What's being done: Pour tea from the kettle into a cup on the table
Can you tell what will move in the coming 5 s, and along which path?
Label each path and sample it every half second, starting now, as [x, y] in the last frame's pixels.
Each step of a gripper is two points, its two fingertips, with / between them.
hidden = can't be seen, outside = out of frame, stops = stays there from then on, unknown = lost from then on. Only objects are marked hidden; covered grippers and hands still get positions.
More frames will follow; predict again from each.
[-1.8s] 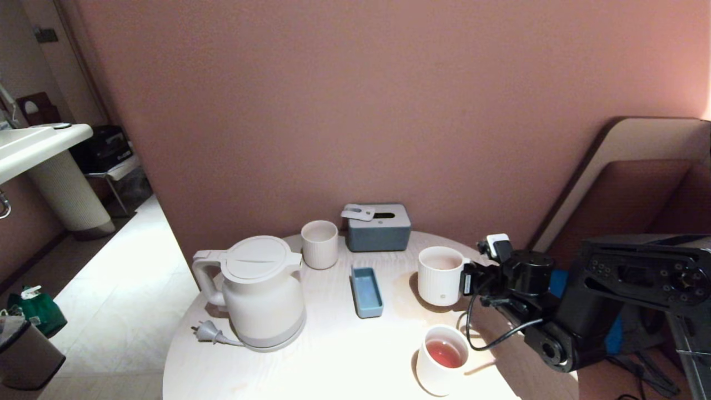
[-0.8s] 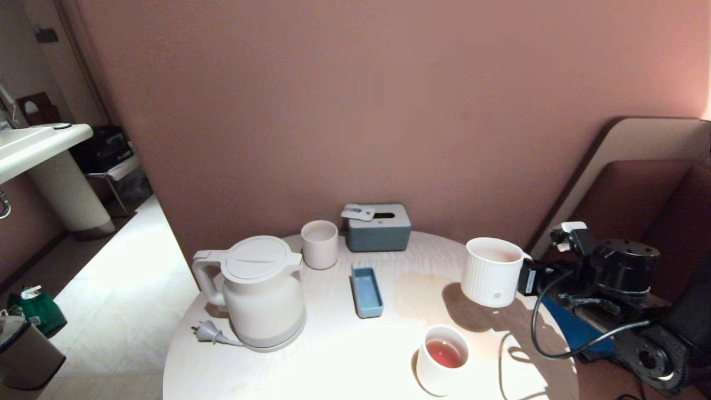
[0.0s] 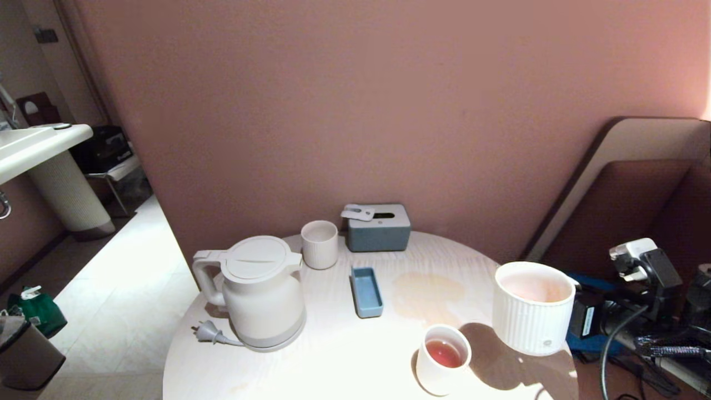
white ribbed mug with handle: [533, 309] [536, 341] [530, 344] [521, 341] [512, 336] [506, 325] [501, 320] [497, 322] [497, 324] [495, 323] [492, 313]
robot's right gripper: [550, 278]/[554, 277] [552, 306]/[556, 305] [545, 311]/[549, 309] [535, 302]/[539, 300] [527, 296]/[531, 294] [523, 283]/[527, 280] [518, 275]/[522, 272] [512, 277]/[516, 274] [512, 278]/[515, 275] [504, 275]/[507, 271] [501, 262]/[503, 258]

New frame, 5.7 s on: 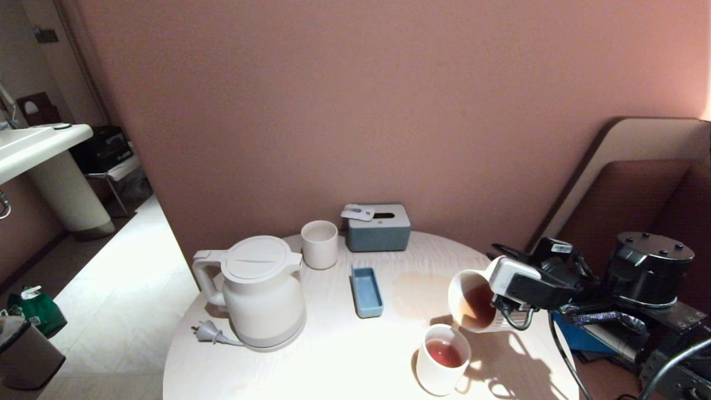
white ribbed mug with handle: [488, 301] [487, 300] [486, 298] [485, 297] [483, 297] [480, 297] [479, 297] [475, 296] [473, 302] [469, 306] [465, 310]
robot's right gripper: [491, 249]/[493, 245] [487, 244]/[489, 239] [485, 240]/[486, 236] [481, 239]/[482, 235] [477, 237]/[478, 233] [473, 238]/[474, 234] [471, 239]/[472, 234] [466, 241]/[466, 236] [464, 244]/[464, 240] [458, 249]/[458, 244] [456, 252]/[456, 247]

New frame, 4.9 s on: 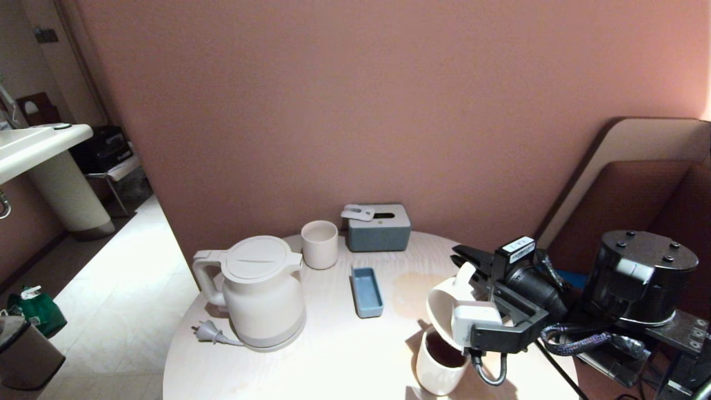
white ribbed mug with handle: [465, 310] [466, 311] [467, 312] [467, 311] [468, 310] [476, 301] [487, 288] [479, 260] [467, 249] [456, 252] [445, 261]
robot's right gripper: [455, 252]/[456, 247] [456, 253]/[457, 249] [455, 255]/[454, 251] [454, 255]/[454, 251] [455, 255]/[454, 251] [475, 248]/[476, 244] [503, 238]/[505, 234] [505, 227]/[509, 224] [494, 221]/[498, 220] [482, 222]/[486, 222] [467, 242]/[470, 242]

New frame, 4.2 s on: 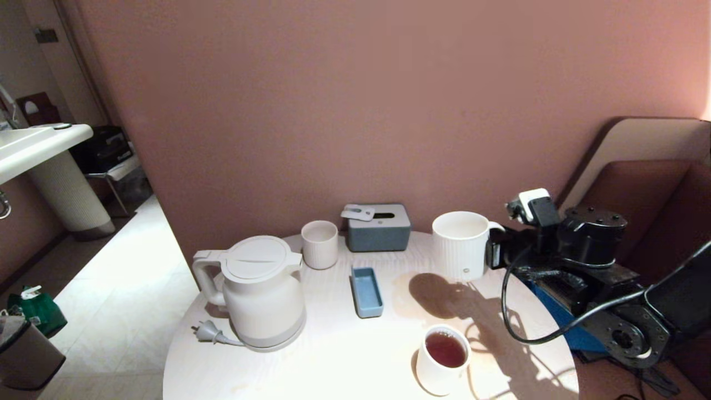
white ribbed mug with handle: [462, 247] [451, 256] [440, 265] [432, 271] [430, 270] [430, 271] [429, 272] [427, 272] [431, 282] stops
robot's right gripper: [490, 224]/[493, 223] [475, 232]/[478, 231] [464, 246]/[467, 245] [458, 251]/[461, 250] [453, 252]/[456, 251] [454, 260]/[457, 259] [455, 265]/[460, 263] [446, 271]/[472, 262] [457, 286]/[493, 273] [465, 284]/[507, 269] [488, 290]/[538, 273]

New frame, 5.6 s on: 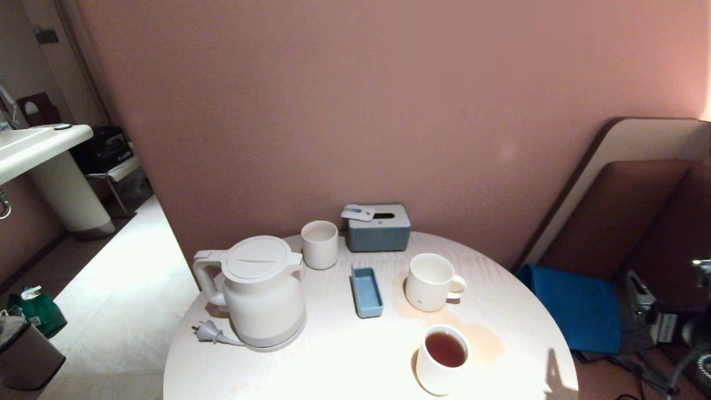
robot's right gripper: [627, 272]/outside outside outside outside outside stops

